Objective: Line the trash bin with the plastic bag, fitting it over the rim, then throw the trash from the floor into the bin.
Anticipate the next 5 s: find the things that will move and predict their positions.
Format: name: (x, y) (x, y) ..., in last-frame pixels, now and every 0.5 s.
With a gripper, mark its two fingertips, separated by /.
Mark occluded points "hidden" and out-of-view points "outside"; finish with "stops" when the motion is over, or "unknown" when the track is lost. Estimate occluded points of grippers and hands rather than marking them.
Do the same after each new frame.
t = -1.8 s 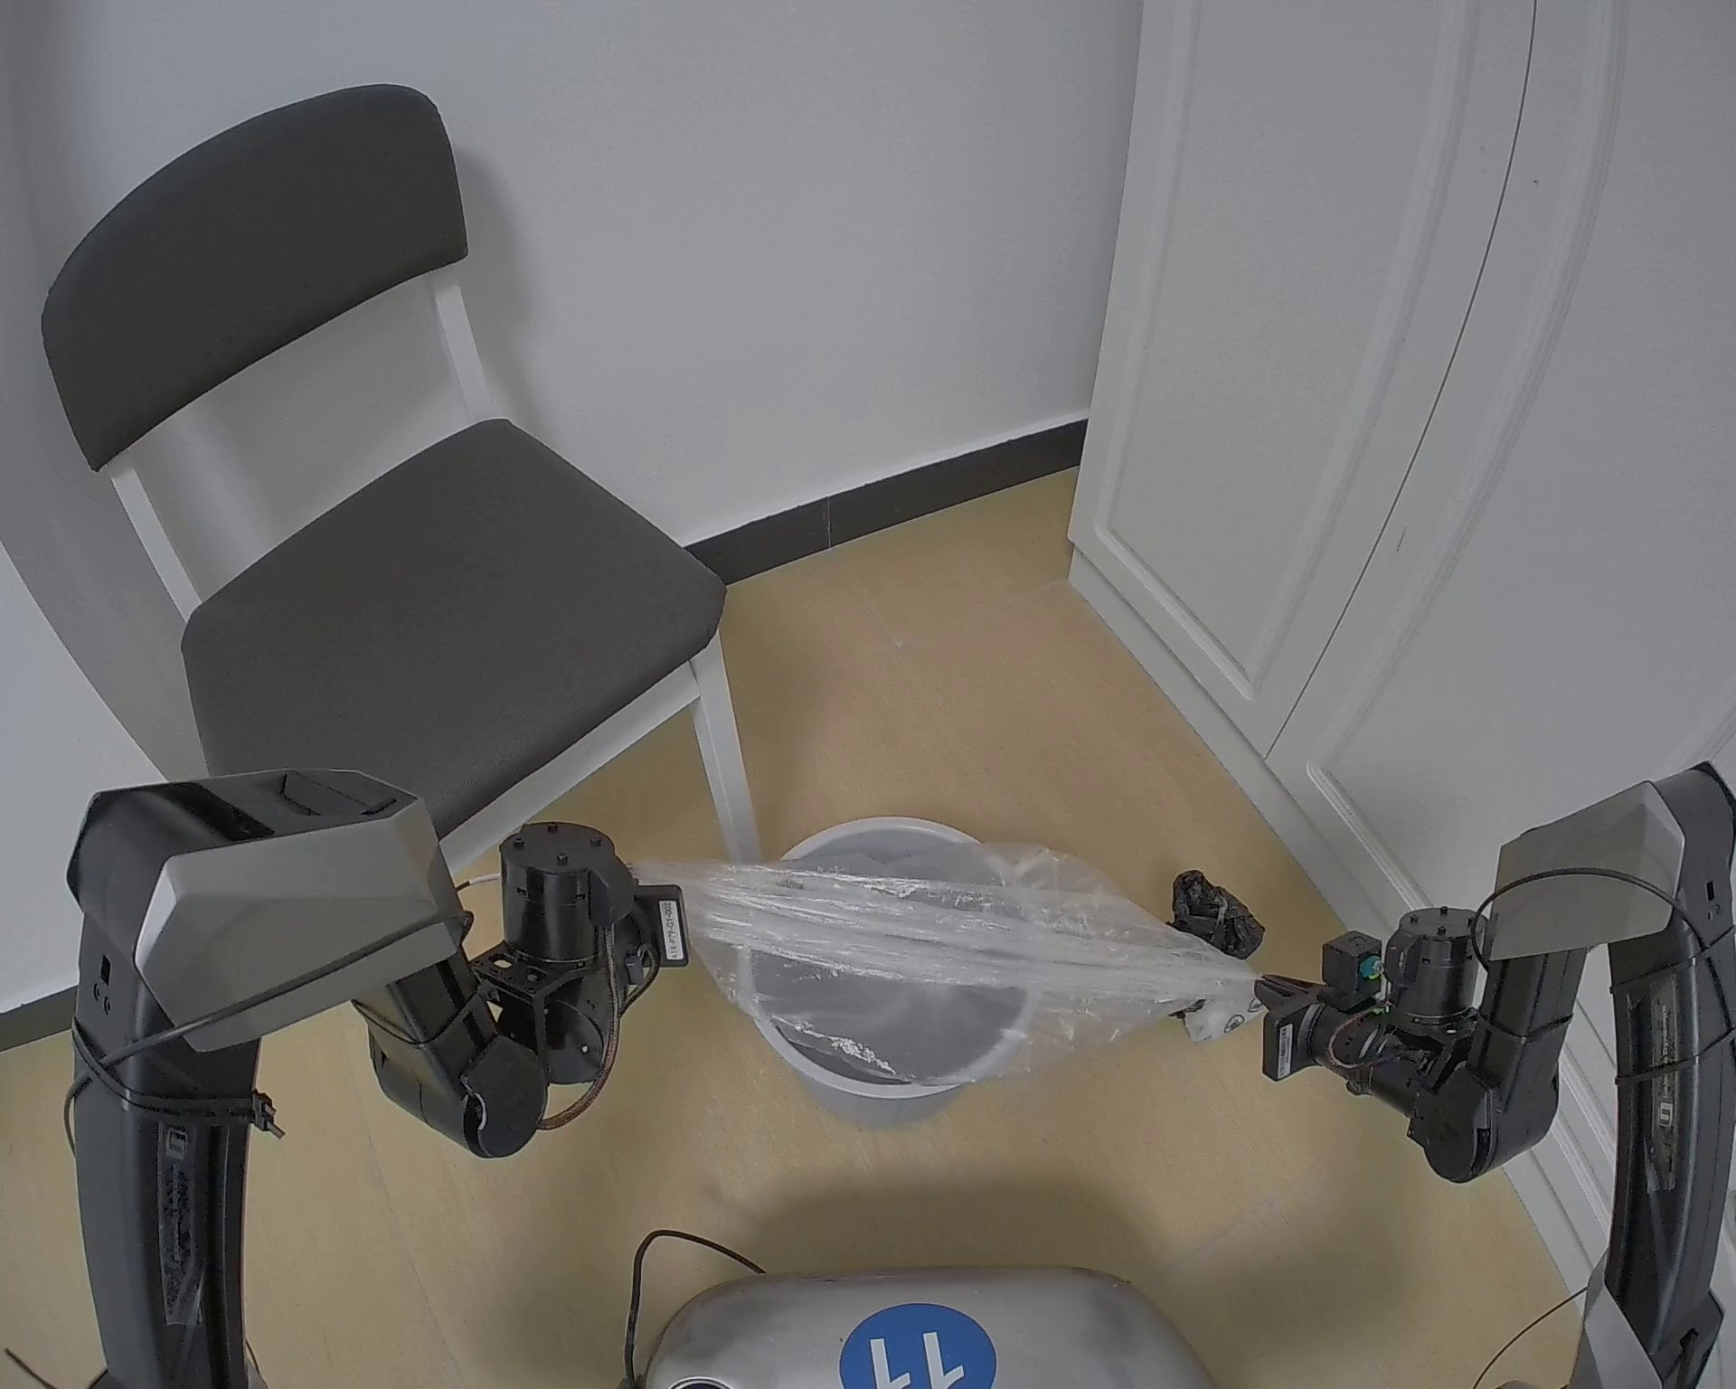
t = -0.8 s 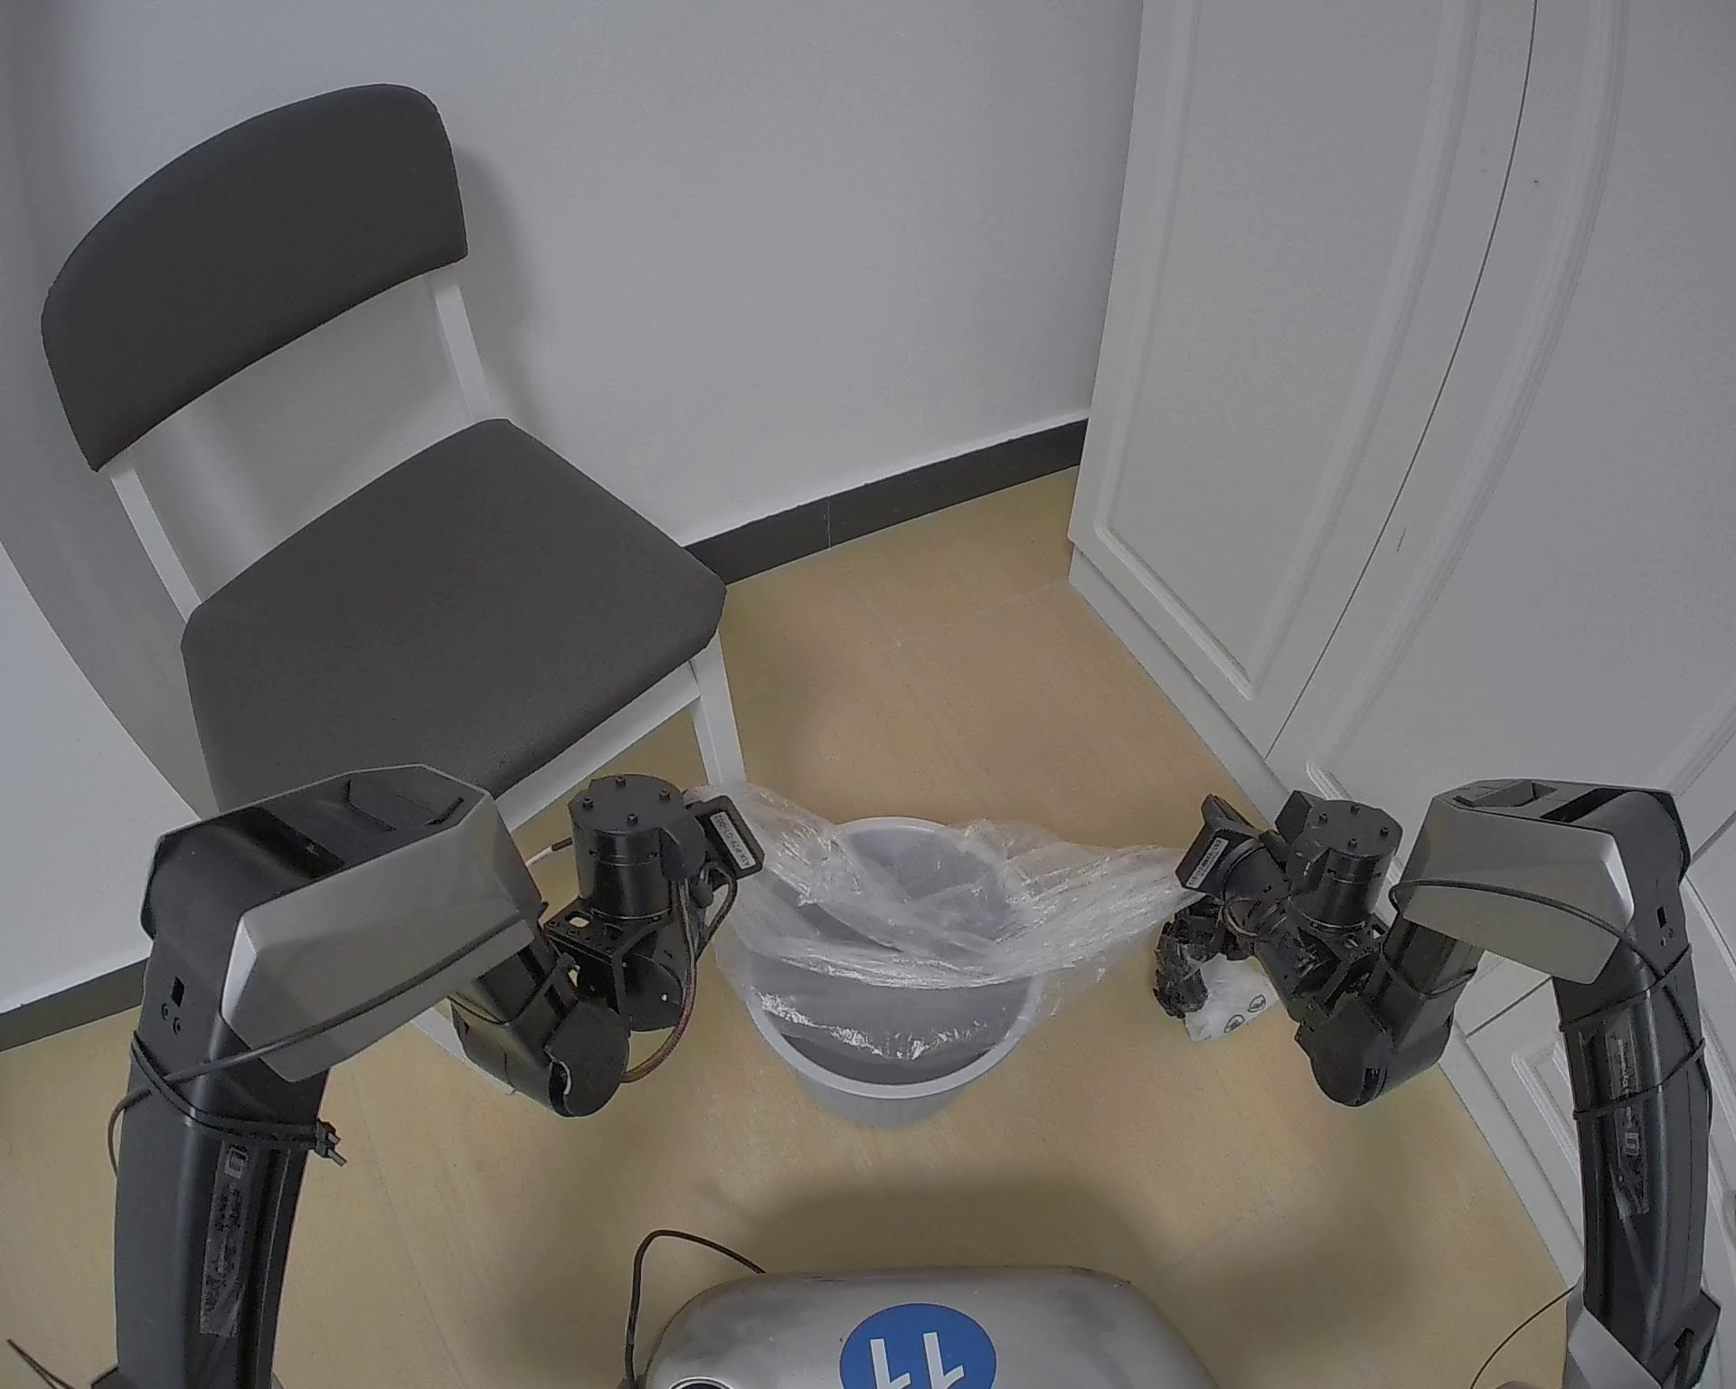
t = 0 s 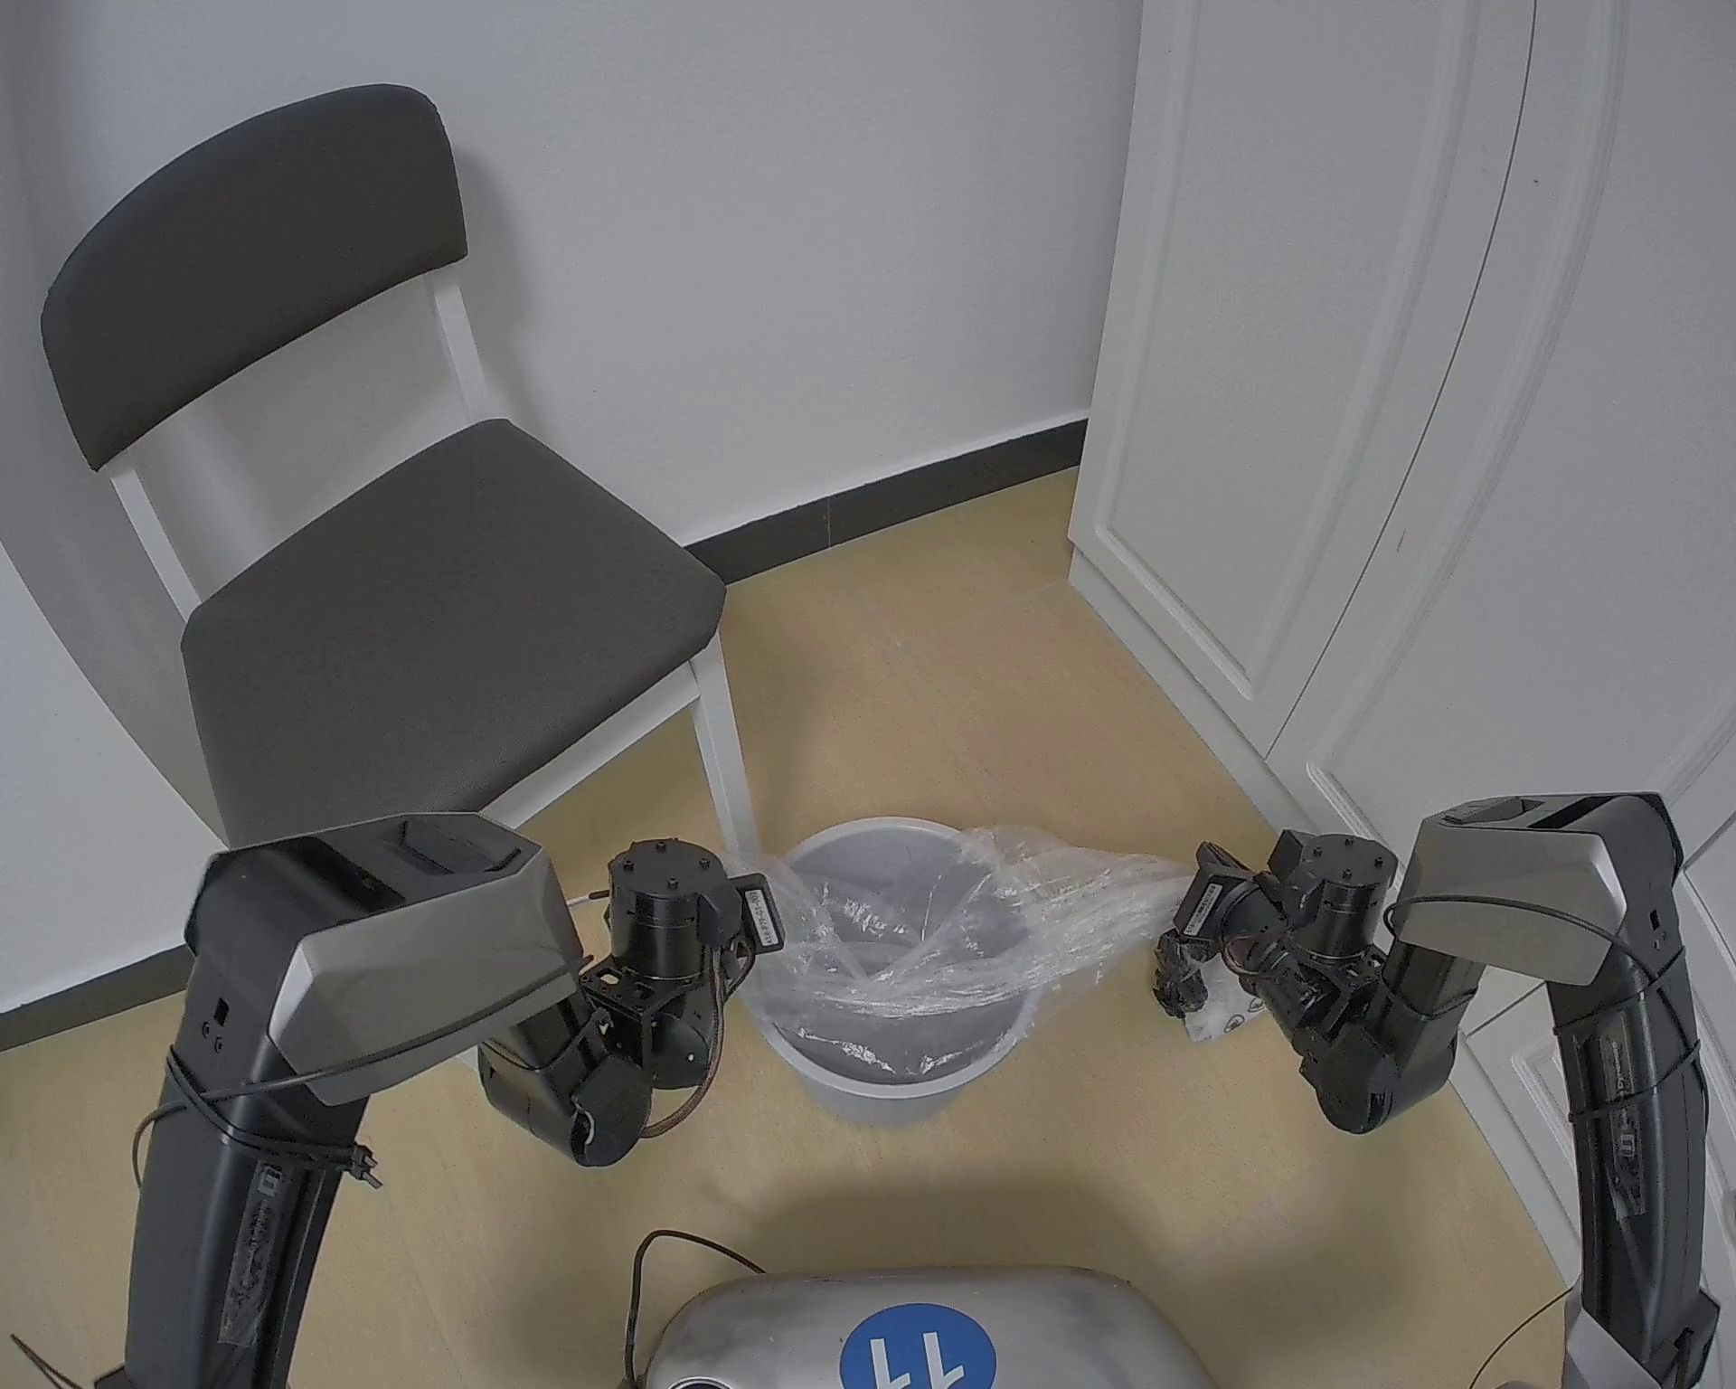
clear plastic bag: (941, 950) (928, 950) (917, 948) (909, 942) (906, 937) stops
robot's left gripper: (708, 865)/(715, 863) (655, 910)/(662, 910) (622, 950)/(630, 951) (631, 892)/(640, 892) (656, 855)/(665, 855) (674, 850)/(683, 849) (677, 842)/(685, 842) (689, 847)/(697, 847) (692, 848)/(700, 848) (696, 833)/(705, 833) (695, 829)/(704, 829)
robot's right gripper: (1204, 850)/(1209, 851) (1220, 930)/(1225, 929) (1225, 992)/(1231, 990) (1194, 1004)/(1200, 1001) (1159, 1013)/(1165, 1011) (1107, 1032)/(1113, 1029) (1001, 991)/(1007, 988) (908, 1055)/(1017, 977) (890, 985)/(1000, 923) (896, 984)/(1005, 932) (900, 974)/(980, 937)

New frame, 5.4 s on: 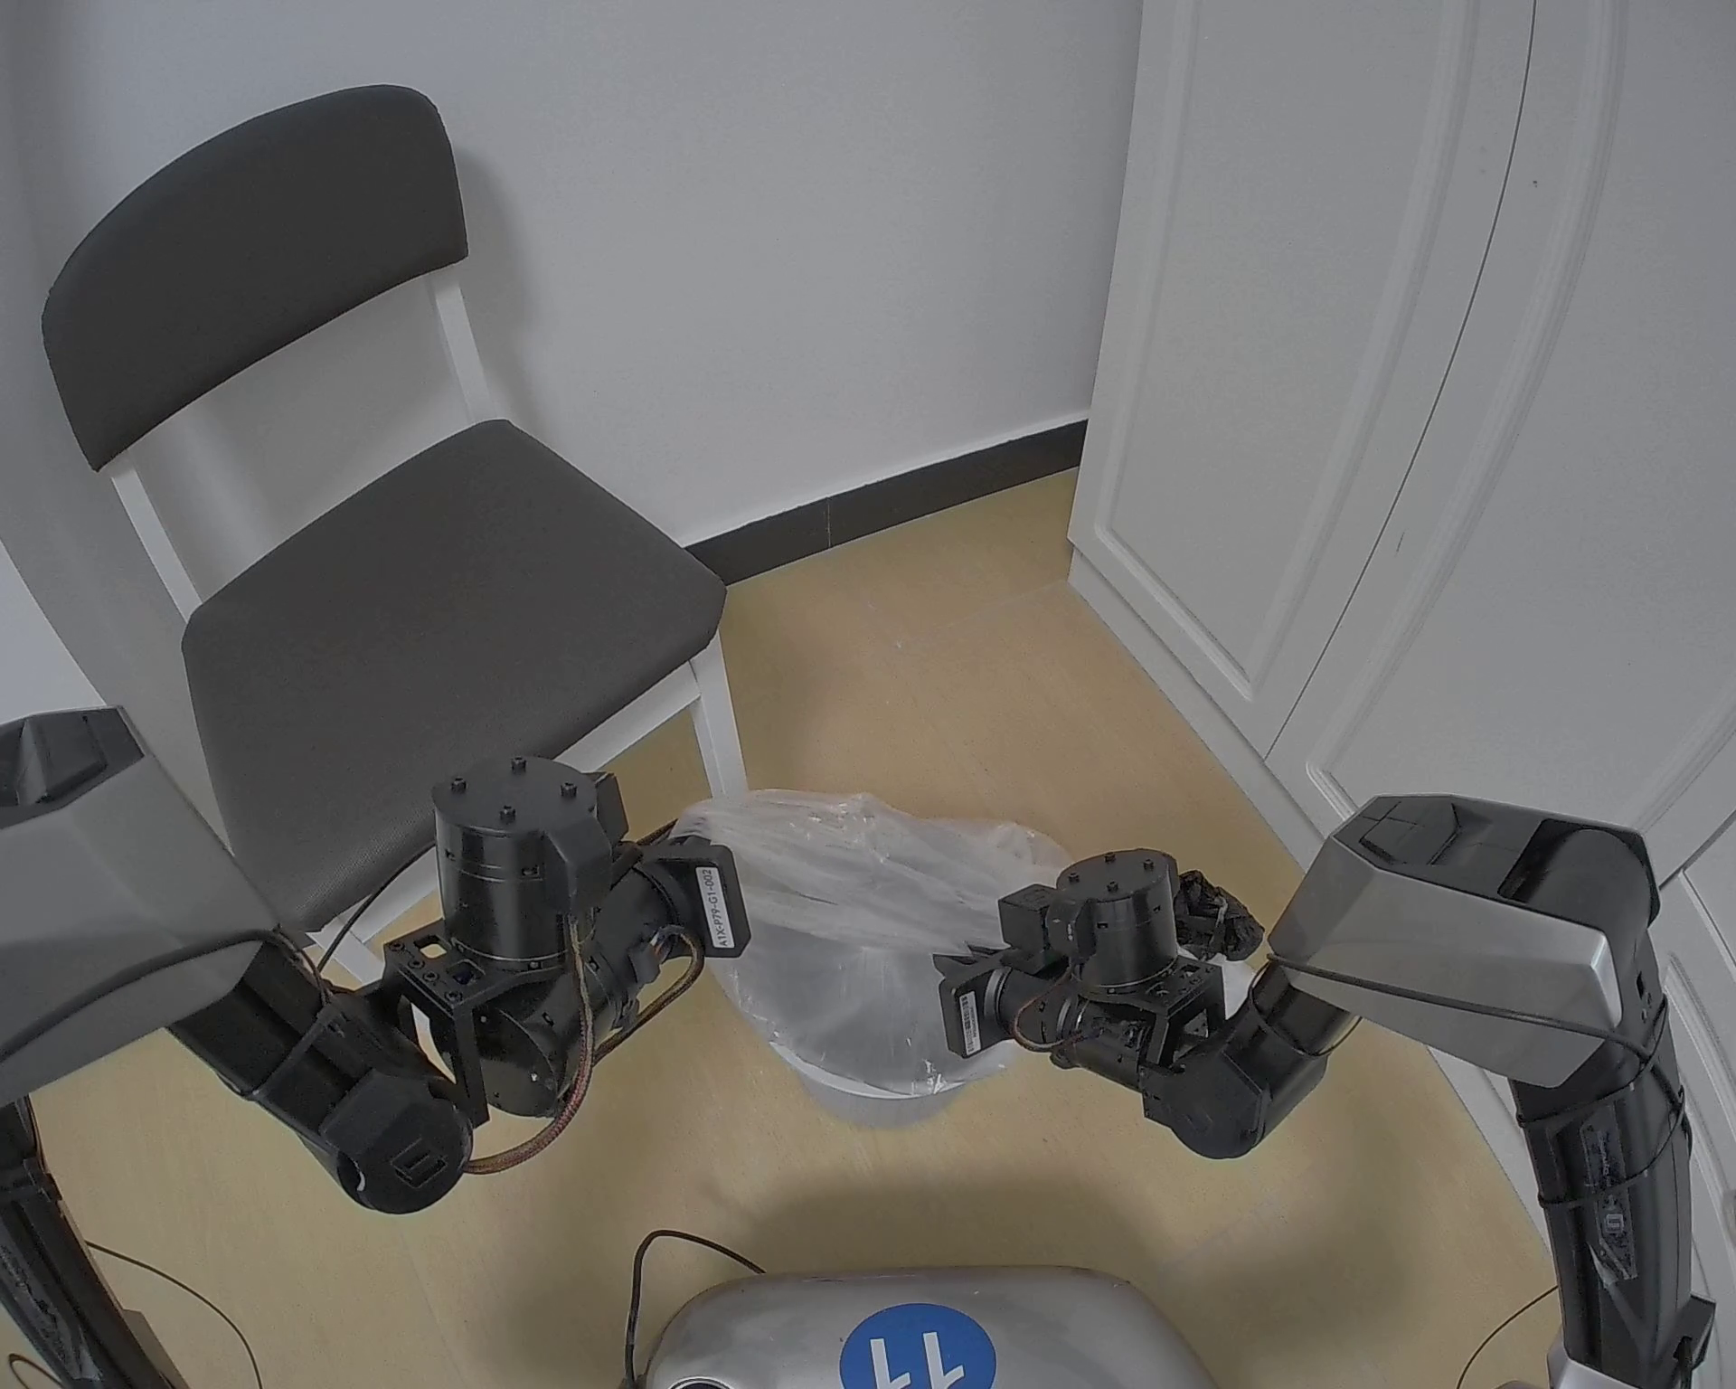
clear plastic bag: (895, 933) (901, 901) (918, 913) (930, 921) (931, 929) (928, 946) (923, 964) (910, 979) (897, 995) (890, 1007) (890, 1015)
robot's left gripper: (692, 828)/(700, 828) (720, 815)/(728, 814) (747, 861)/(755, 860) (742, 877)/(750, 876) (710, 896)/(718, 895) (659, 923)/(666, 924) (609, 930)/(702, 940) (575, 914)/(709, 939) (579, 918)/(719, 964) (607, 931)/(749, 983) (601, 956)/(740, 1015)
robot's right gripper: (940, 956)/(946, 953) (986, 878)/(992, 876) (963, 879)/(969, 877) (898, 1020)/(903, 1017) (911, 1025)/(916, 1022) (955, 1061)/(961, 1058) (925, 1106)/(931, 1103) (875, 1131)/(881, 1128) (831, 1170)/(837, 1167) (789, 1168)/(825, 1152) (714, 1224)/(836, 1156)

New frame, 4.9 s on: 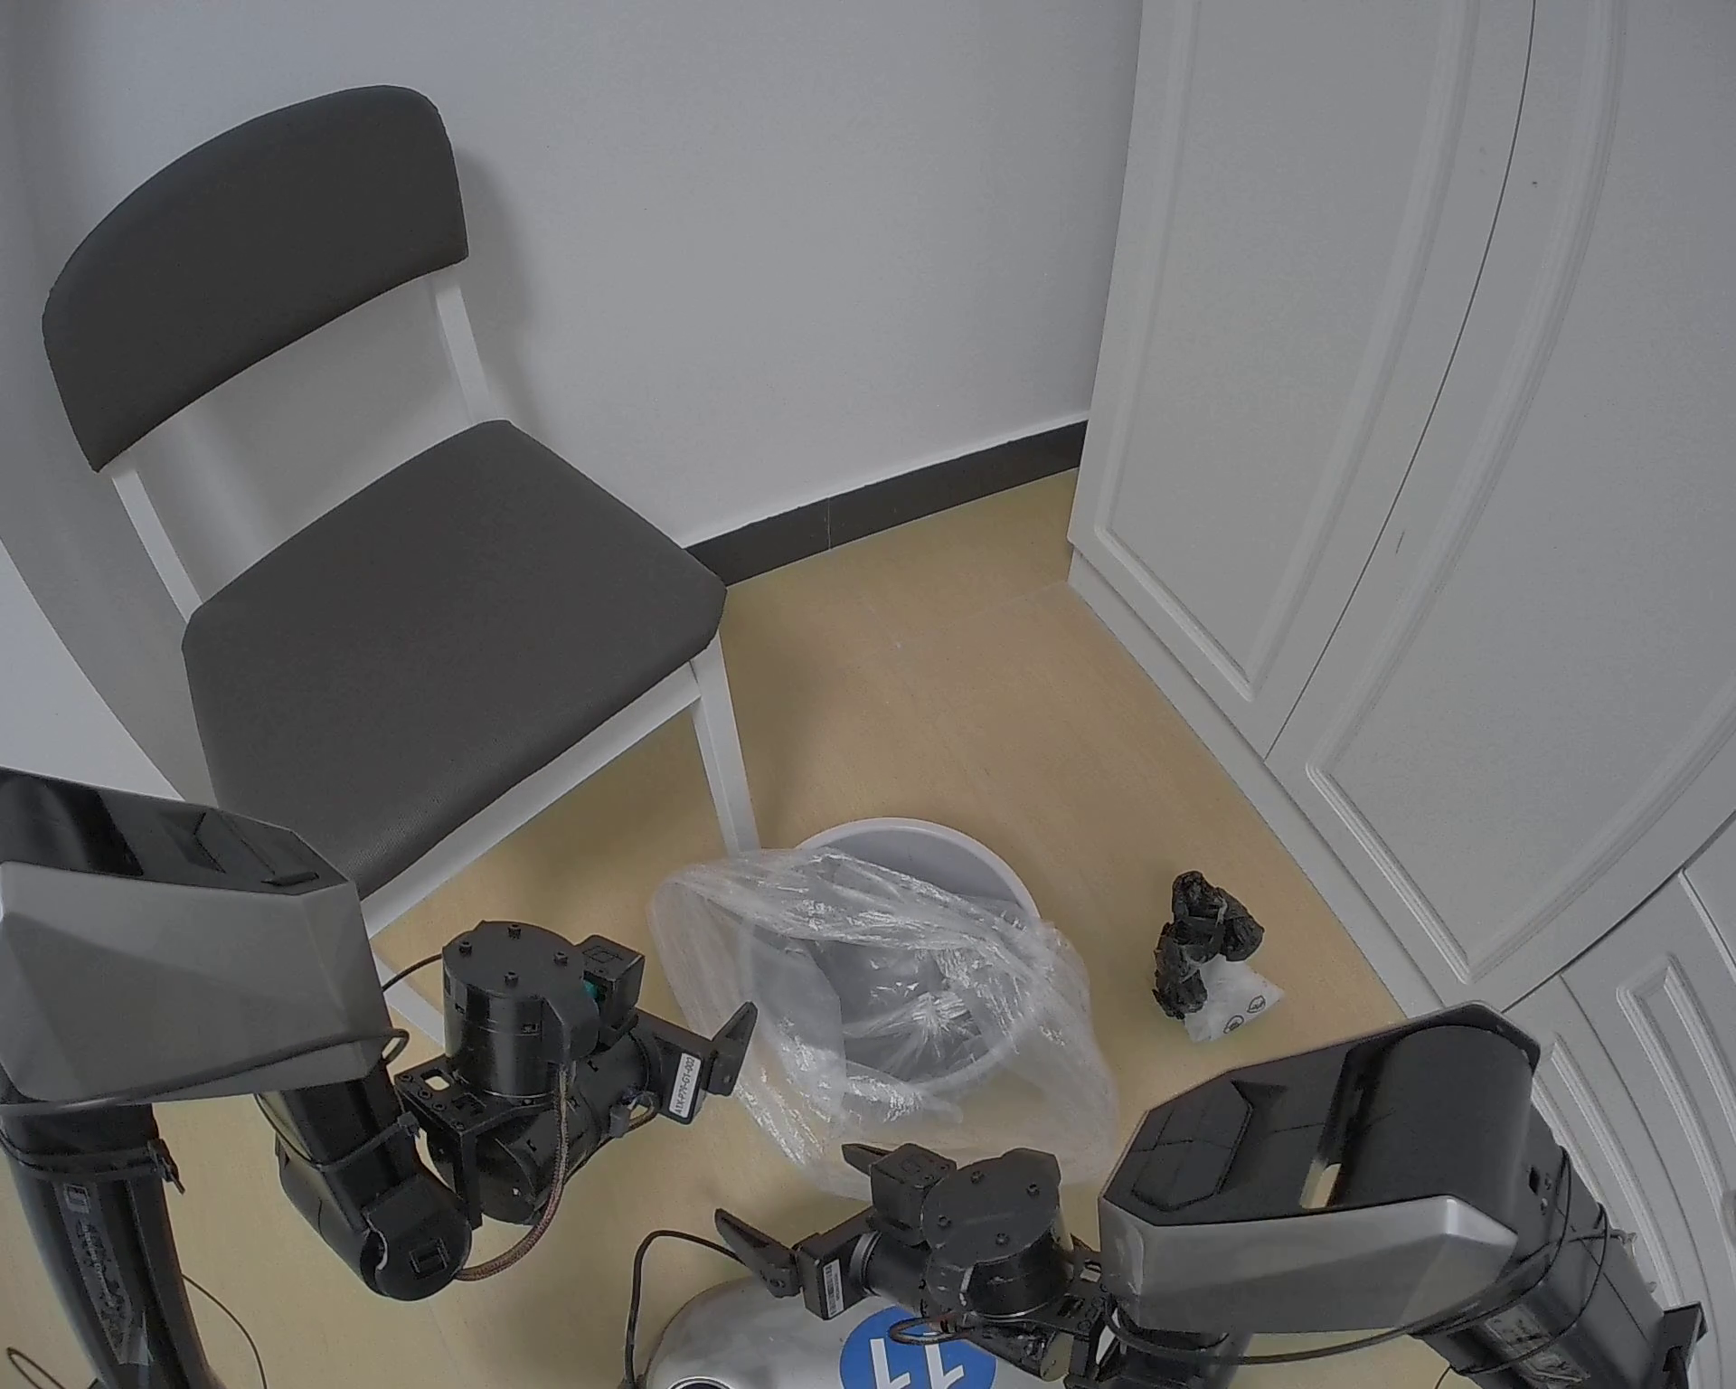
clear plastic bag: (890, 1015) (890, 1017) (890, 1017) (890, 1017) (894, 998) (897, 979) (893, 963) (895, 952) (896, 961) (910, 966) (914, 966)
robot's left gripper: (605, 949)/(744, 1008) (605, 966)/(743, 1026) (604, 967)/(742, 1027) (603, 964)/(740, 1024) (604, 946)/(743, 1005) (602, 947)/(739, 1009) (608, 949)/(746, 1008) (636, 946)/(777, 999) (661, 919)/(809, 967) (673, 937)/(822, 980) (621, 934)/(760, 959)
robot's right gripper: (726, 1214)/(847, 1152) (760, 1149)/(890, 1070) (931, 1012)/(1061, 960) (943, 993)/(1061, 953) (997, 916)/(1003, 915) (1016, 827)/(1023, 827) (1021, 800)/(1027, 800) (1010, 772)/(1047, 776) (964, 832)/(1089, 825) (995, 922)/(1121, 887) (1035, 905)/(1156, 876)

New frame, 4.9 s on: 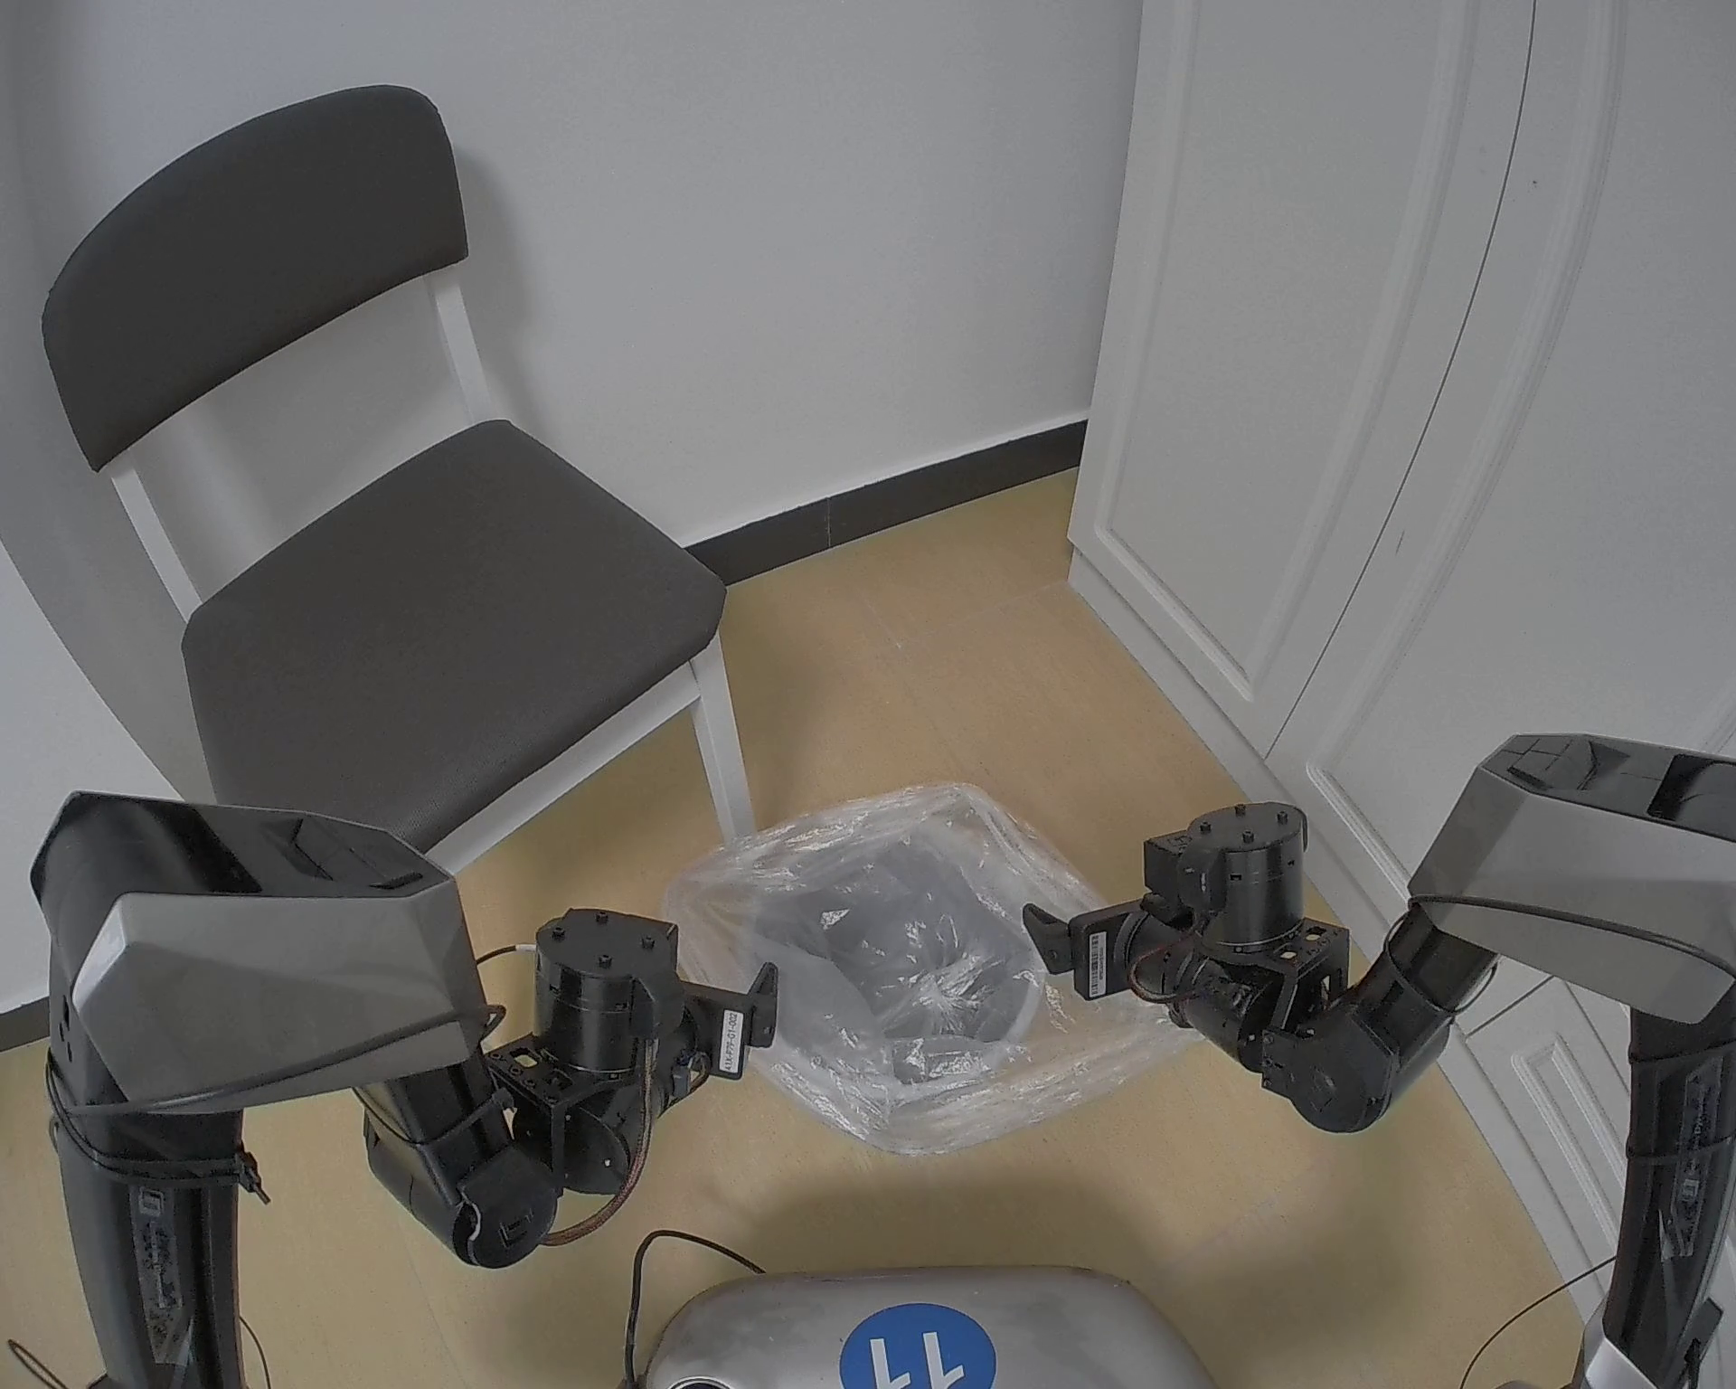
clear plastic bag: (914, 969) (915, 954) (916, 939) (915, 929) (909, 934) (902, 941) (896, 955) (897, 981) stops
robot's left gripper: (623, 940)/(764, 970) (619, 912)/(752, 920) (595, 892)/(720, 887) (592, 872)/(712, 856) (588, 858)/(702, 832) (587, 871)/(699, 846) (565, 895)/(677, 876) (552, 920)/(668, 909) (555, 924)/(677, 925) (559, 925)/(684, 929) (603, 911)/(734, 917)
robot's right gripper: (1033, 910)/(1155, 878) (1028, 877)/(1143, 859) (1040, 811)/(1150, 816) (1009, 787)/(1114, 805) (999, 796)/(1097, 820) (1003, 806)/(1097, 835) (1009, 839)/(1105, 864) (1011, 864)/(1113, 883) (1037, 860)/(1144, 863) (1030, 905)/(1132, 909) (1011, 811)/(1107, 832)

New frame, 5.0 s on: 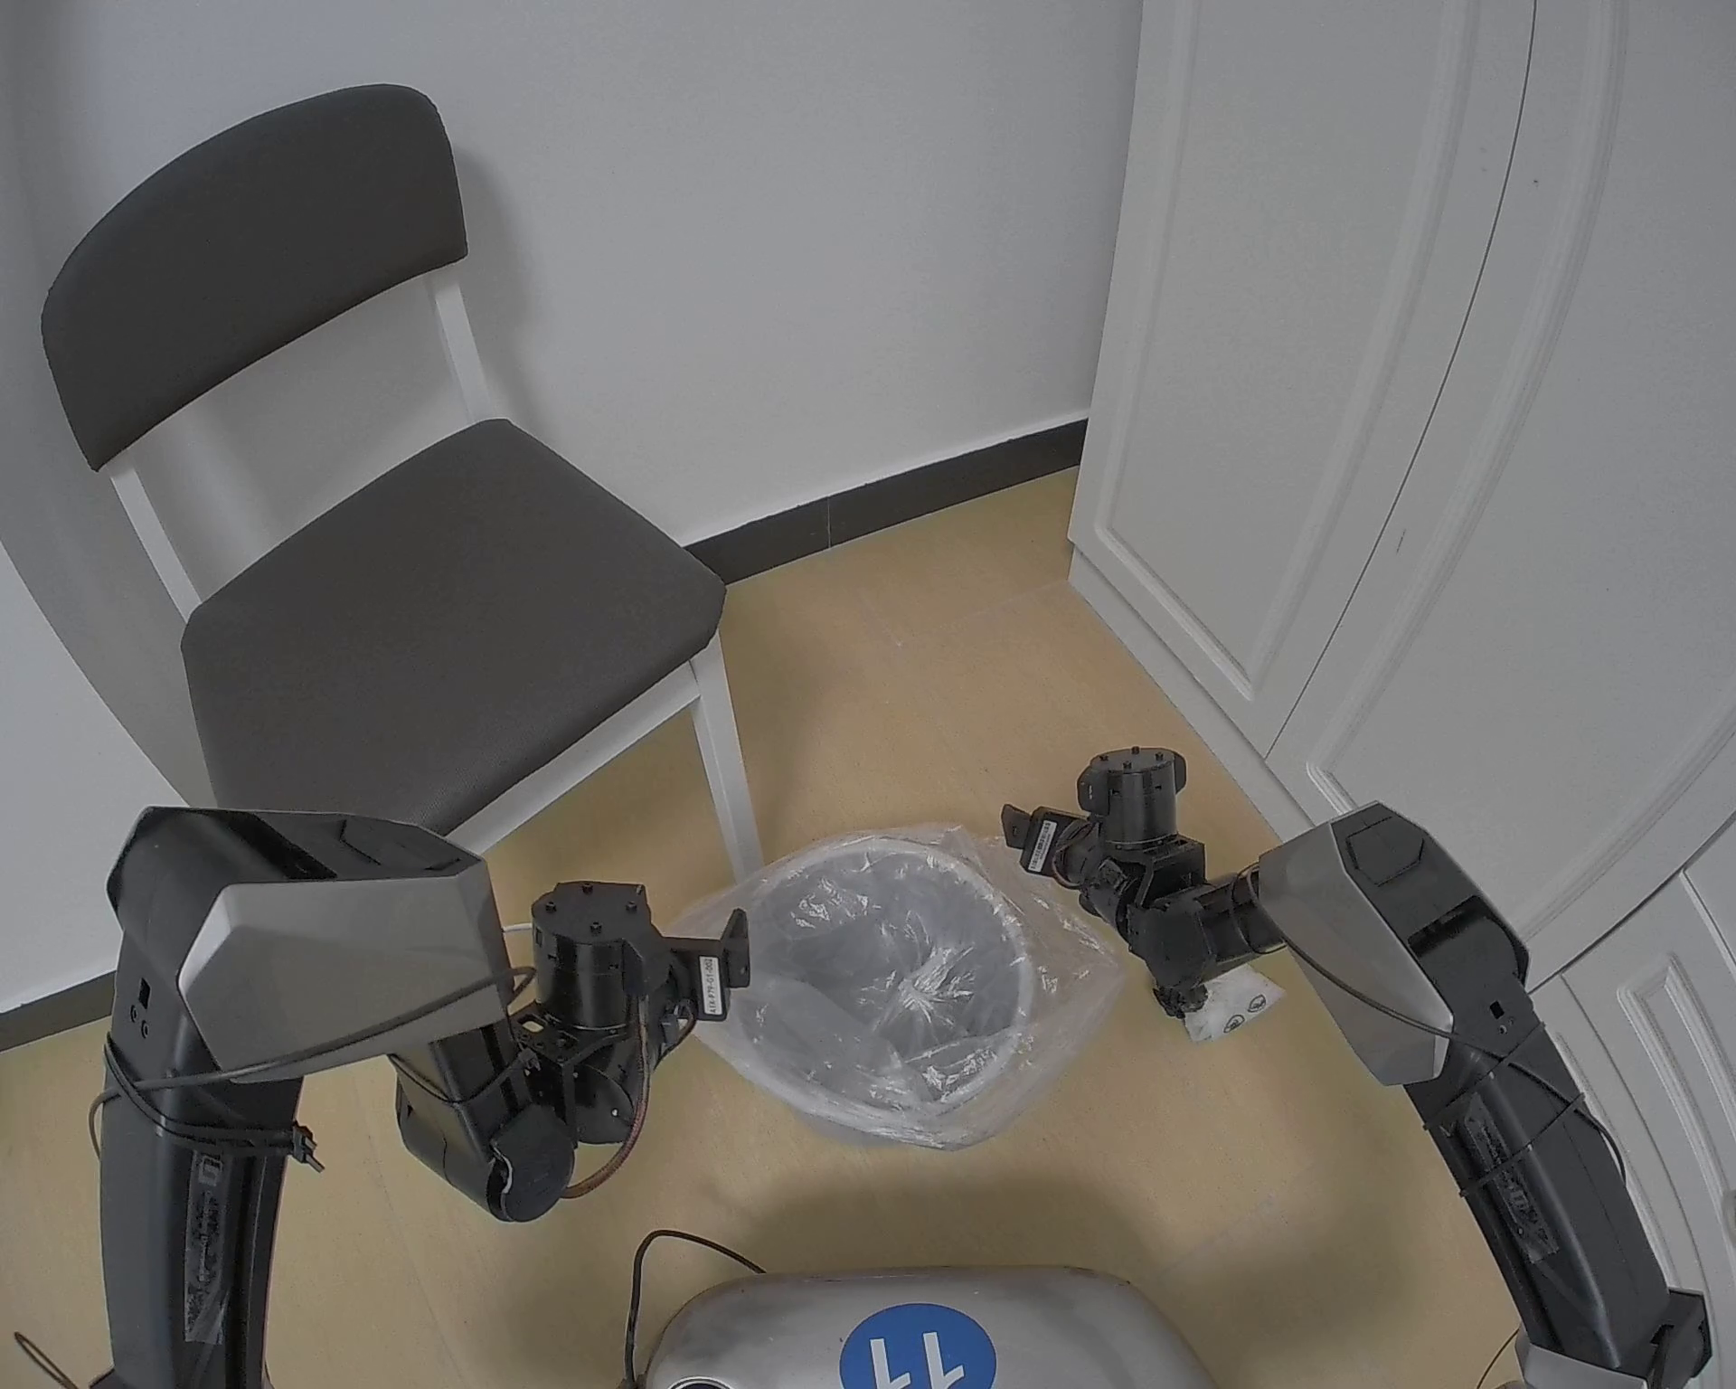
robot's left gripper: (603, 911)/(734, 917) (643, 936)/(774, 948) (677, 952)/(808, 975) (673, 969)/(801, 1004) (611, 1065)/(742, 1117) (603, 1097)/(737, 1146) (666, 1031)/(804, 1067) (701, 1018)/(832, 1051) (714, 1091)/(846, 1135) (723, 1121)/(851, 1168) (697, 1129)/(823, 1173)
robot's right gripper: (1011, 811)/(1107, 832) (1016, 857)/(1119, 865) (998, 840)/(1118, 805) (1019, 869)/(1141, 814) (1028, 873)/(1151, 812) (1018, 889)/(1141, 826) (1013, 902)/(1134, 837) (1015, 901)/(1137, 837) (1015, 913)/(1135, 847) (1010, 931)/(1129, 862) (958, 955)/(1073, 896)

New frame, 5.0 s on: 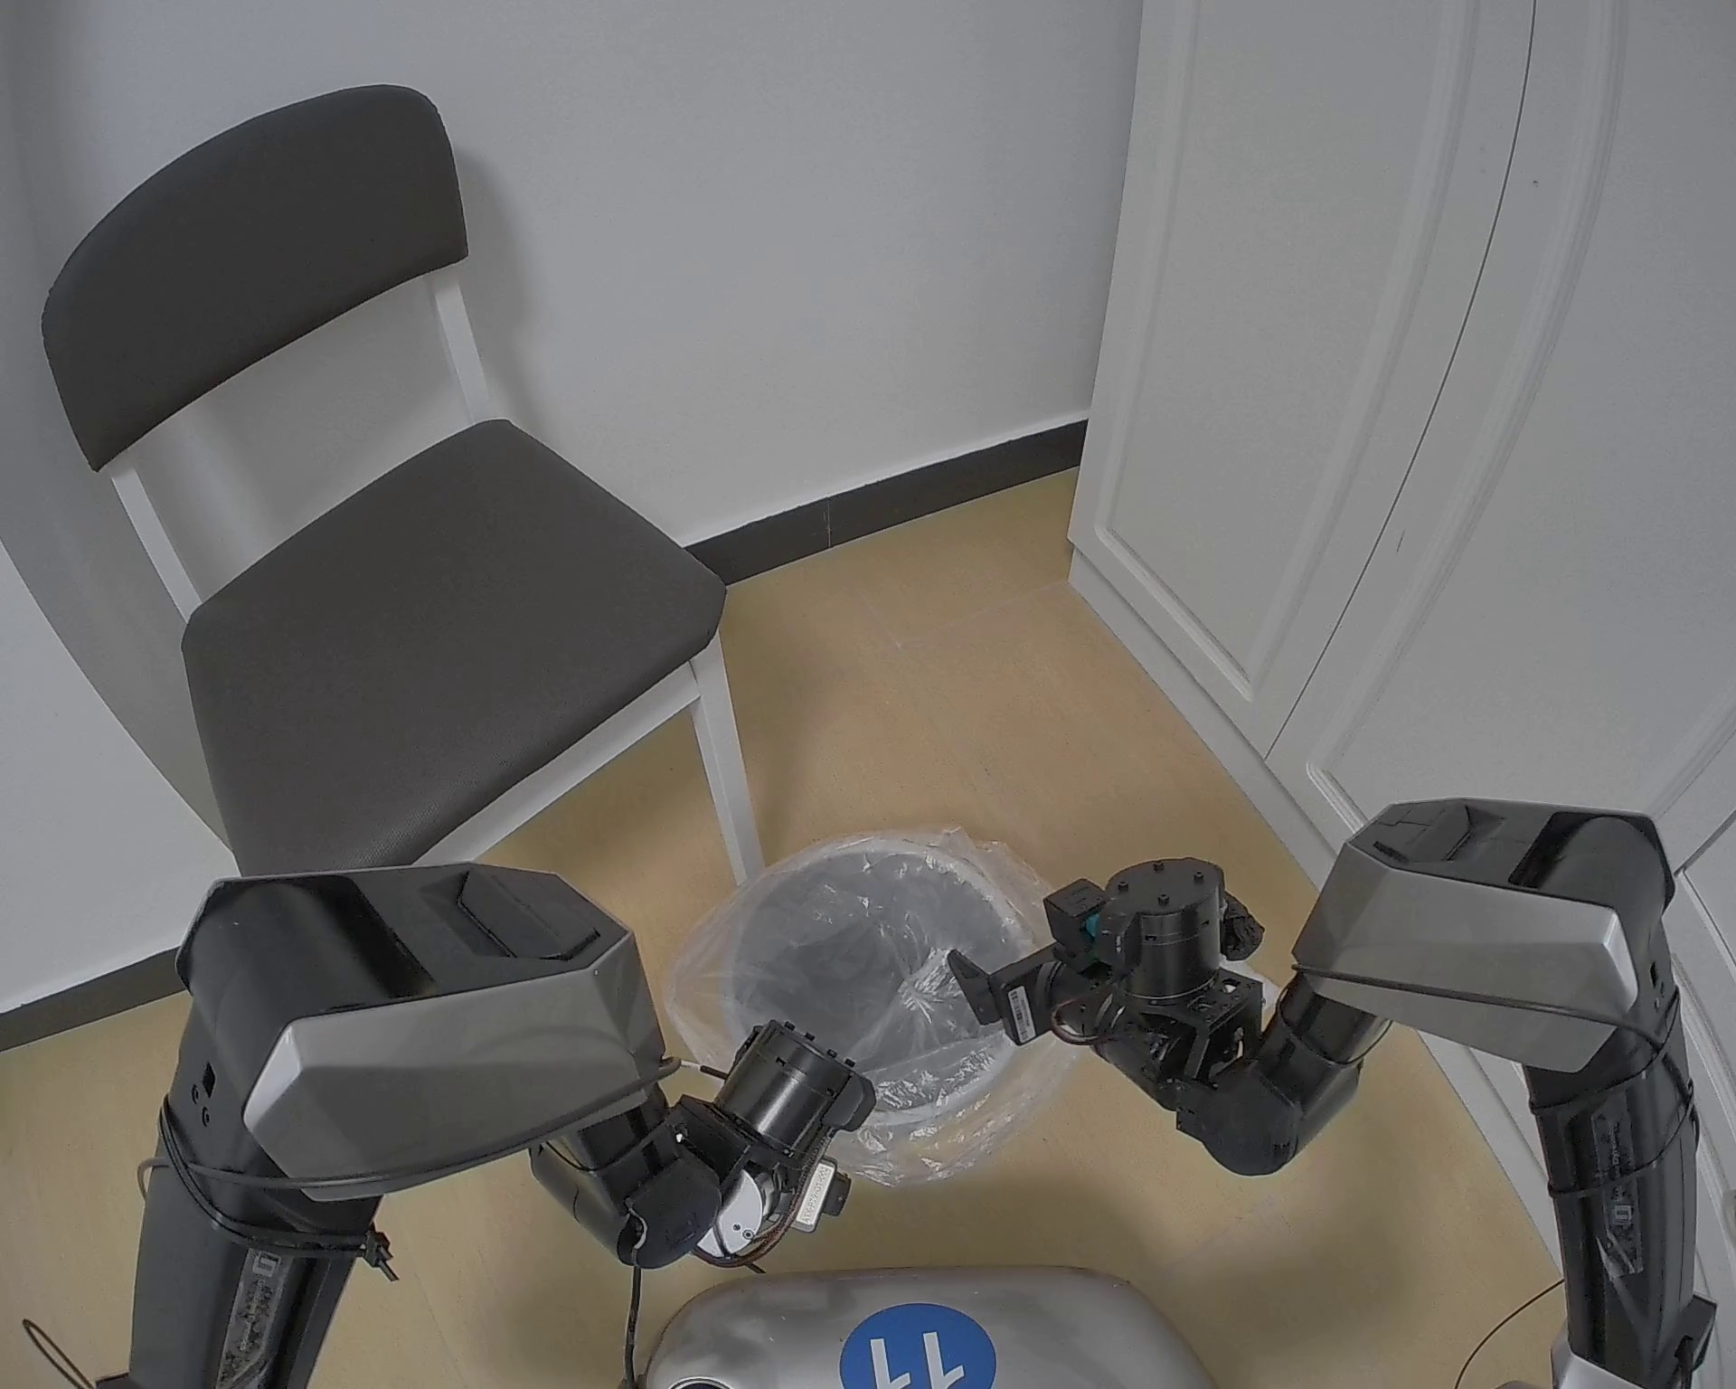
robot's left gripper: (697, 1129)/(823, 1173) (693, 1132)/(818, 1176) (690, 1136)/(816, 1180) (677, 1134)/(807, 1183) (676, 1115)/(810, 1165) (672, 1113)/(807, 1162) (674, 1105)/(810, 1152) (671, 1096)/(807, 1140) (675, 1085)/(813, 1127) (679, 1070)/(818, 1109) (665, 1069)/(808, 1107)
robot's right gripper: (958, 955)/(1073, 896) (935, 999)/(1049, 947) (974, 1081)/(1076, 1002) (982, 1092)/(1080, 1014) (978, 1059)/(1082, 984) (1007, 1105)/(1104, 1013) (1000, 1091)/(1096, 1008) (1019, 1034)/(1118, 965) (1073, 923)/(1173, 877) (1079, 869)/(1180, 844) (1069, 981)/(1166, 935)

